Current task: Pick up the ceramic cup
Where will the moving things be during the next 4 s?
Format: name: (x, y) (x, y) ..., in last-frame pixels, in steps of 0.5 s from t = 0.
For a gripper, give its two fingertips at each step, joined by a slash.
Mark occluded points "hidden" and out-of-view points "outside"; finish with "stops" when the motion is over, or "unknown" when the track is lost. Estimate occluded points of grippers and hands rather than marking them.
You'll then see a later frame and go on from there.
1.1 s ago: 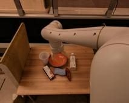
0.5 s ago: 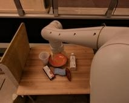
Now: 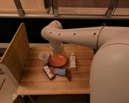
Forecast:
robot's right gripper: (54, 59)/(66, 55) (54, 59)/(66, 55) (54, 59)/(66, 55) (51, 56)/(62, 51) (49, 54)/(60, 48) (48, 54)/(58, 49) (48, 55)/(57, 51) (45, 56)/(53, 52) (45, 58)/(52, 55)

